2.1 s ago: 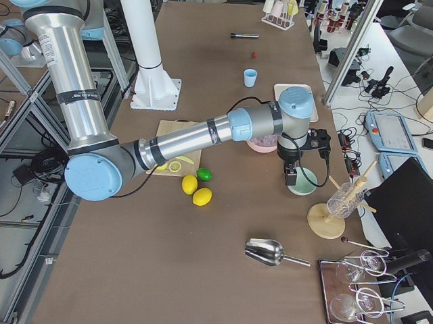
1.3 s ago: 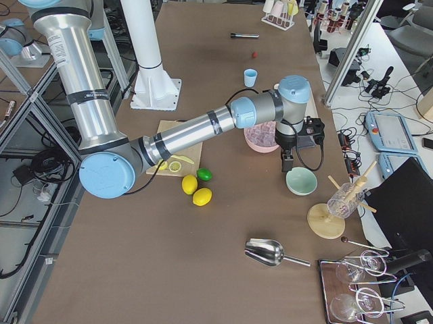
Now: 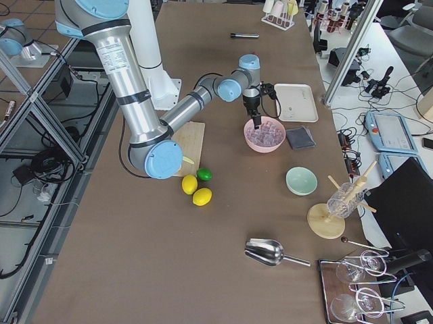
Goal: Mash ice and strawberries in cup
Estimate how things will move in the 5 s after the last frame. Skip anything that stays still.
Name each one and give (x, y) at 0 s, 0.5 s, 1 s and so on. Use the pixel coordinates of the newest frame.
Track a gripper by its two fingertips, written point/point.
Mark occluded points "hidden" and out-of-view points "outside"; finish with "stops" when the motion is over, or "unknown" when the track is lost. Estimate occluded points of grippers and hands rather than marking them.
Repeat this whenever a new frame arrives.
clear ice cube: (258, 141) (258, 141) (258, 141) (258, 141) (258, 141) (258, 141) (258, 141) (260, 125) (260, 106) (257, 91) (255, 76)
robot's right gripper: (250, 117)/(256, 129) (252, 126)/(260, 137) (253, 129)/(261, 140) (256, 131)/(261, 140) (255, 137)/(258, 141) (255, 139)/(257, 143) (255, 140)/(257, 144) (259, 126)/(261, 129) (259, 96)/(261, 99) (257, 70)/(258, 72) (256, 67)/(256, 70)

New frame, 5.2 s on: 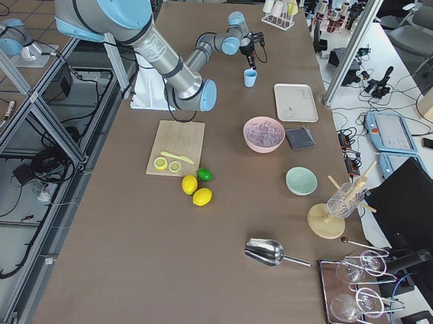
robot's right gripper: (254, 66)/(255, 69) (252, 65)/(253, 70) (253, 62)/(255, 73) (266, 73)/(267, 86) (274, 100)/(275, 113) (274, 112)/(274, 126) (269, 116)/(265, 128) (268, 114)/(269, 124) (269, 115)/(276, 126) (270, 119)/(278, 131) (273, 121)/(279, 130)

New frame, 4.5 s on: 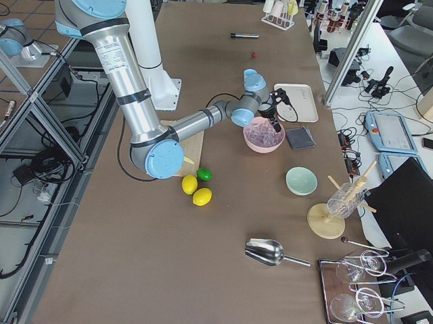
clear ice cube: (271, 132) (271, 132) (271, 132) (271, 132) (271, 132) (271, 132) (272, 121) (265, 97) (258, 73) (254, 64) (253, 67)
robot's right gripper: (270, 119)/(278, 131) (273, 121)/(279, 130) (271, 125)/(276, 133) (270, 125)/(274, 132) (270, 129)/(272, 134) (269, 130)/(271, 134) (270, 118)/(272, 121) (262, 84)/(263, 87) (255, 61)/(255, 63) (254, 61)/(254, 64) (252, 62)/(252, 67)

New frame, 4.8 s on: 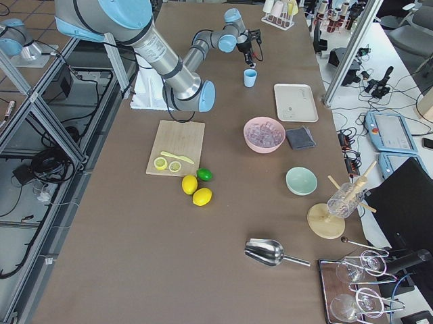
robot's right gripper: (252, 63)/(252, 66) (251, 58)/(252, 67) (261, 70)/(263, 82) (276, 90)/(277, 101) (279, 110)/(281, 118) (277, 114)/(286, 121) (272, 119)/(285, 127) (274, 128)/(286, 135) (273, 134)/(282, 138) (267, 130)/(276, 134) (264, 132)/(273, 136)

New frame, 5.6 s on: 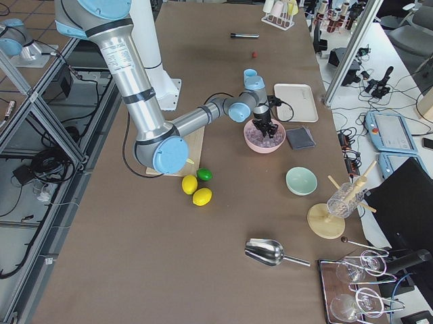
clear ice cube: (268, 138) (263, 116) (259, 94) (254, 77) (248, 65) (248, 66) (250, 71) hidden hidden hidden hidden
robot's left gripper: outside outside outside outside outside outside outside outside outside outside (252, 10)/(252, 16)
robot's right gripper: (265, 136)/(271, 139) (267, 130)/(272, 131) (264, 102)/(268, 105) (248, 67)/(249, 70) (245, 58)/(246, 61) (249, 64)/(250, 67) (251, 68)/(251, 71) (250, 63)/(252, 71) (259, 74)/(264, 84) (274, 108)/(283, 121) (282, 143)/(293, 161)

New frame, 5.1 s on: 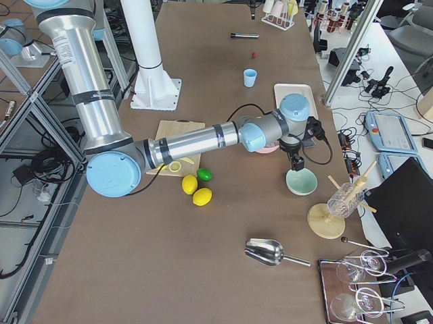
robot's left gripper: (253, 13)/(253, 19) (255, 30)/(255, 37) (254, 39)/(253, 46) (256, 47)/(255, 54) (258, 49)/(256, 56) (258, 50)/(256, 57) (257, 51)/(256, 56) (256, 52)/(255, 57) (255, 56)/(254, 59) (258, 55)/(257, 58) (261, 59)/(261, 61)
robot's right gripper: (282, 150)/(293, 168) (267, 200)/(277, 223) (251, 219)/(257, 244) (244, 224)/(250, 250) (241, 227)/(247, 252) (237, 232)/(241, 258) stops

